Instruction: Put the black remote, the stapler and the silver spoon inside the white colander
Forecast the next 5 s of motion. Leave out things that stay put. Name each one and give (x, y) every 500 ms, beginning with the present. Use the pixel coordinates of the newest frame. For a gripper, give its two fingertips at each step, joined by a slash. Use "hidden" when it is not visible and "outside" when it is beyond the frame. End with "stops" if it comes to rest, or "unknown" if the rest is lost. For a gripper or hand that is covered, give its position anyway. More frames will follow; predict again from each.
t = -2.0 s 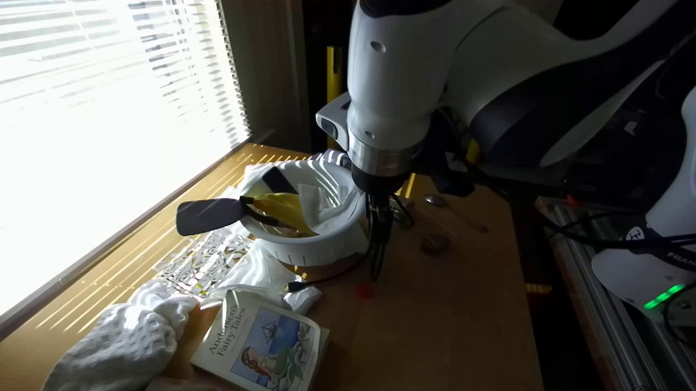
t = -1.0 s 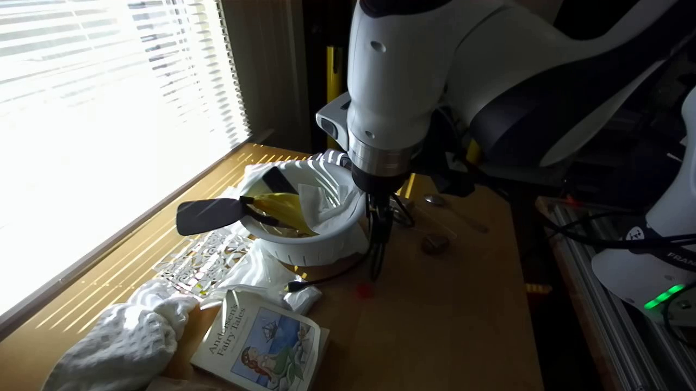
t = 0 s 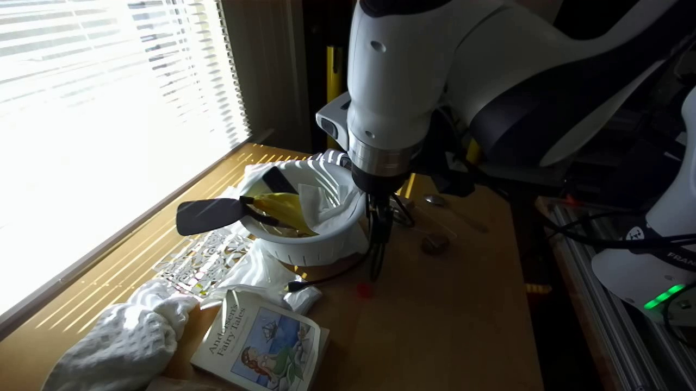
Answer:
gripper: (368, 191)/(371, 235) (368, 191)/(371, 235) (366, 195)/(373, 239) (357, 292)/(388, 354) outside outside outside outside outside outside outside

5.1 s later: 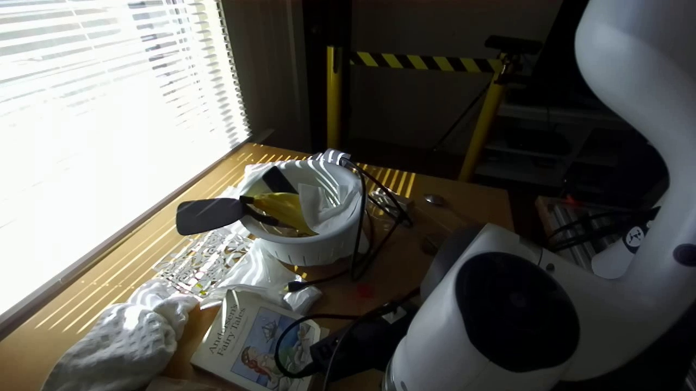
black remote: hidden hidden hidden hidden (360, 296) (337, 239) (313, 198) (287, 201) (265, 206) (265, 195) (277, 201)
gripper: outside outside outside (338, 331)/(374, 335) (354, 258)/(385, 275) (344, 200)/(366, 224) (329, 187)/(349, 214) (305, 142)/(316, 167) (286, 213)/(298, 238) (286, 194)/(298, 213) (296, 204)/(307, 220)

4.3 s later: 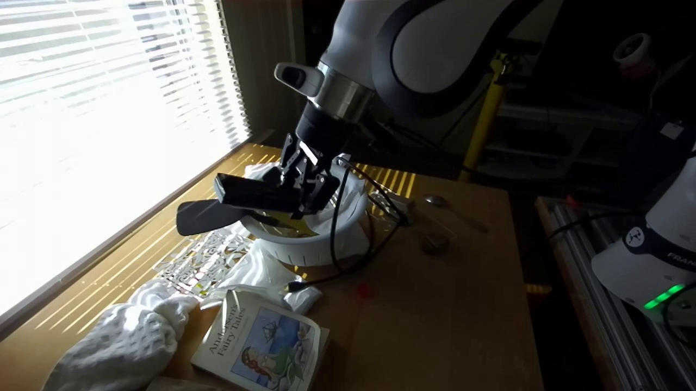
black remote: (260, 194) (274, 197) (282, 211) (290, 224) stops
gripper: (283, 197)/(294, 218) (295, 199)/(306, 216) (295, 211)/(311, 228) (270, 133)/(294, 161) (298, 66)/(307, 98) (319, 63)/(321, 92) (360, 76)/(352, 102) (368, 103)/(360, 130) (381, 150)/(369, 172) (397, 172)/(383, 189) (397, 186)/(383, 202)

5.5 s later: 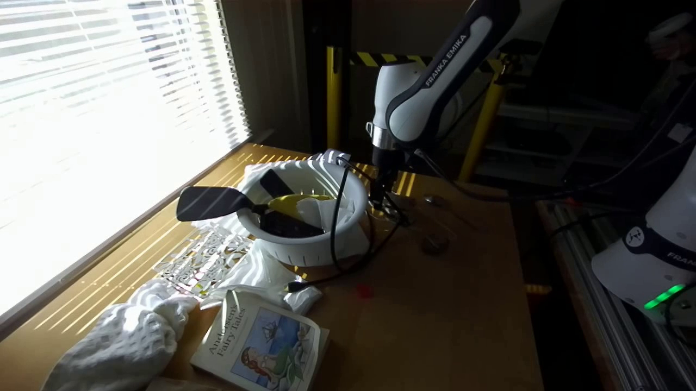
grey stapler: (390, 203) (389, 200) (385, 164) (344, 143) (305, 167) (282, 185) (301, 198) (320, 211) stops
gripper: (387, 197)/(378, 209) (382, 198)/(378, 204) (379, 155)/(377, 162) (334, 134)/(334, 144) (277, 145)/(282, 158) (266, 191)/(277, 202) (297, 183)/(308, 191) (306, 158)/(329, 176) (338, 114)/(355, 136) (400, 139)/(413, 161) (437, 151)/(454, 172)

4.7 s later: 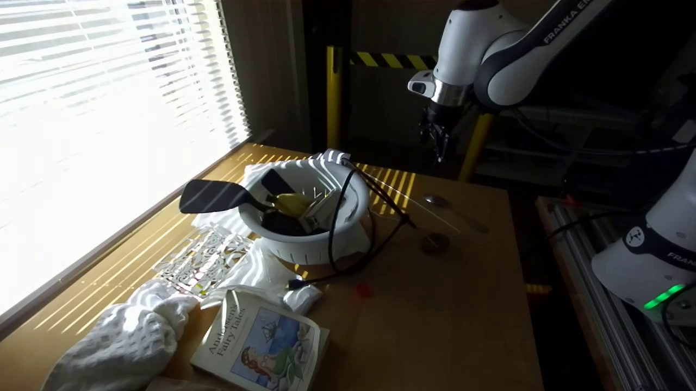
silver spoon: (454, 212) (454, 212) (454, 212) (454, 212) (454, 212) (454, 212) (454, 212) (454, 212) (452, 212) (446, 208) (424, 181)
gripper: (423, 144)/(436, 165) (437, 154)/(456, 175) (439, 159)/(447, 182) (442, 166)/(438, 188) (443, 177)/(435, 197) (451, 192)/(439, 208) (458, 186)/(445, 201) (450, 194)/(442, 205) (446, 206)/(441, 213) (444, 206)/(442, 208) (423, 180)/(422, 181)

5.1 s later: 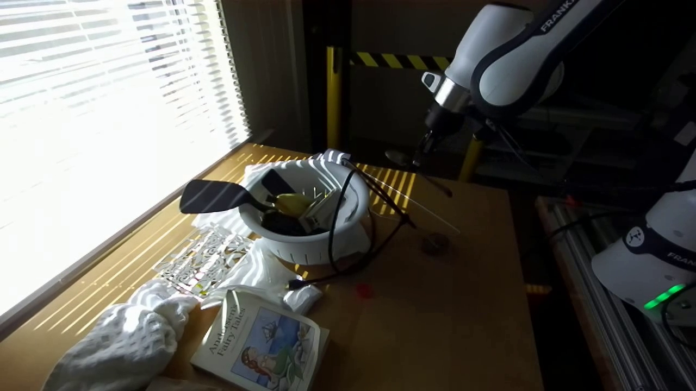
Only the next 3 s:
silver spoon: (416, 172) (368, 122) (319, 92) (291, 141) (284, 163) (282, 178) (281, 192)
gripper: (413, 170)/(412, 171) (367, 123)/(366, 125) (316, 91)/(315, 93) (283, 137)/(282, 139) (283, 179)/(283, 184) (305, 165)/(307, 186) (340, 174)/(356, 212)

